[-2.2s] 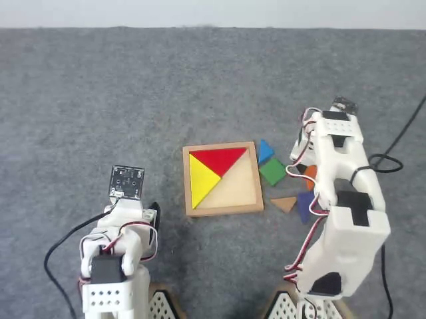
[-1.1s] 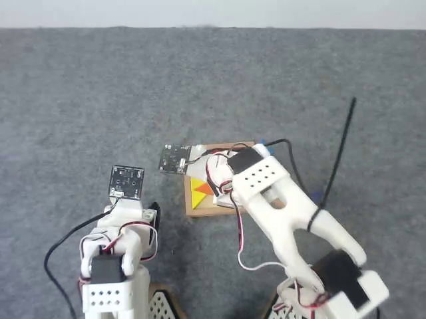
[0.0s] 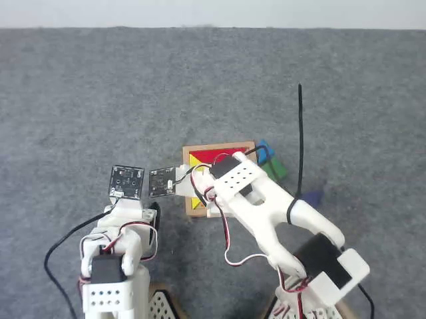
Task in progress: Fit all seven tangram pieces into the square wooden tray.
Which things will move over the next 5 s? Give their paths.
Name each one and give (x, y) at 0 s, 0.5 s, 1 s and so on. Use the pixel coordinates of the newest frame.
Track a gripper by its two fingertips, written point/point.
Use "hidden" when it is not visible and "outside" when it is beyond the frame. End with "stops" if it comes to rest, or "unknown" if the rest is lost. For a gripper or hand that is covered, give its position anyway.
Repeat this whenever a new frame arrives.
right gripper: (218, 209)/(216, 191) (227, 190)/(230, 173) (225, 198)/(226, 182) (221, 202)/(222, 188) (227, 195)/(231, 181) (260, 195)/(270, 181) (282, 202)/(295, 188) (288, 201)/(302, 188) (292, 203)/(305, 189) (288, 208)/(301, 193) (284, 209)/(296, 194)

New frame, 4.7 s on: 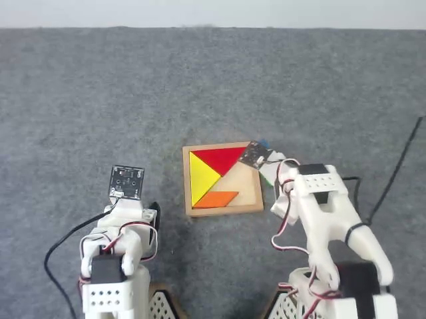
right gripper: (286, 210)/(298, 195) (284, 208)/(295, 193) (282, 189)/(295, 175) (281, 194)/(293, 179) (280, 198)/(291, 183) (281, 200)/(289, 188) (278, 185)/(286, 174) (247, 180)/(252, 169) (222, 187)/(227, 175) (220, 190)/(226, 179) (221, 190)/(227, 178)

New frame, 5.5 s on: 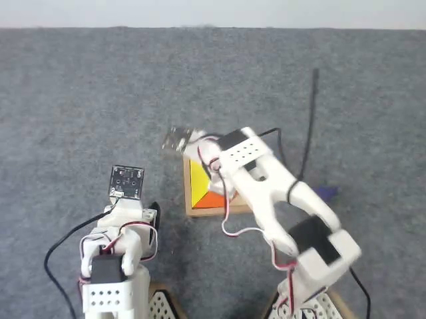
right gripper: (222, 191)/(228, 178) (225, 192)/(232, 180) (228, 194)/(236, 182) (228, 194)/(236, 182) (267, 187)/(278, 177) (274, 182)/(288, 168) (268, 182)/(283, 168) (267, 178)/(280, 165) (268, 173)/(281, 161) (230, 186)/(241, 172) (230, 186)/(240, 172)

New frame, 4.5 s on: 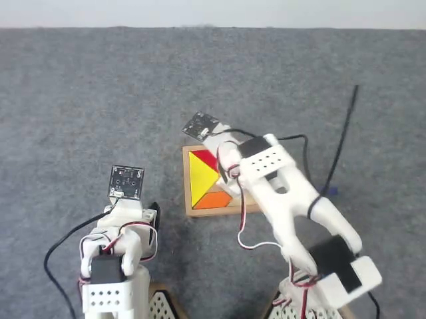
right gripper: (230, 186)/(241, 172) (230, 186)/(240, 172) (231, 184)/(243, 170) (232, 184)/(243, 170) (234, 184)/(247, 168) (270, 177)/(284, 169) (305, 170)/(321, 170) (311, 172)/(328, 174) (313, 177)/(332, 178) (310, 183)/(333, 184) (306, 183)/(329, 187)

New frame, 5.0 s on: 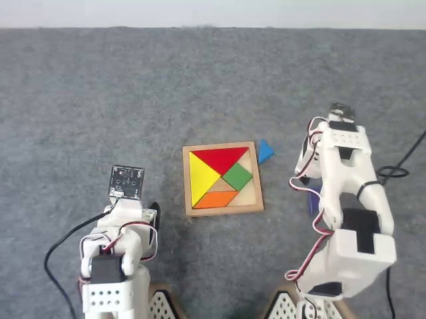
purple triangle piece: (318, 197) (312, 198) (310, 199) (310, 199) (310, 199) (307, 195) (304, 191) (302, 190) (301, 190) (300, 189) (296, 188)
right gripper: (306, 183)/(329, 187) (299, 180)/(323, 185) (306, 181)/(317, 182) (294, 203)/(317, 207) (298, 187)/(319, 193) (295, 187)/(316, 189) (293, 187)/(312, 184) (293, 188)/(311, 182) (293, 188)/(312, 182) (290, 186)/(309, 180) (281, 184)/(298, 177)

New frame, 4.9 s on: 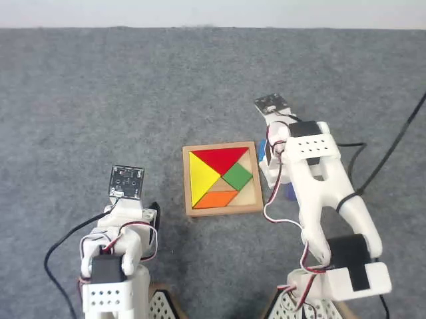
purple triangle piece: (296, 188) (296, 187) (301, 187) hidden (298, 170) (298, 169) (298, 168) (310, 169) (308, 167) (303, 165) (302, 164)
right gripper: (280, 182)/(297, 174) (286, 193)/(302, 186) (294, 198)/(311, 191) (295, 205)/(311, 199) (306, 174)/(320, 173) (296, 159)/(315, 162) (290, 162)/(307, 171) (304, 161)/(318, 171) (311, 158)/(322, 166) (305, 156)/(315, 164) (305, 156)/(315, 163)

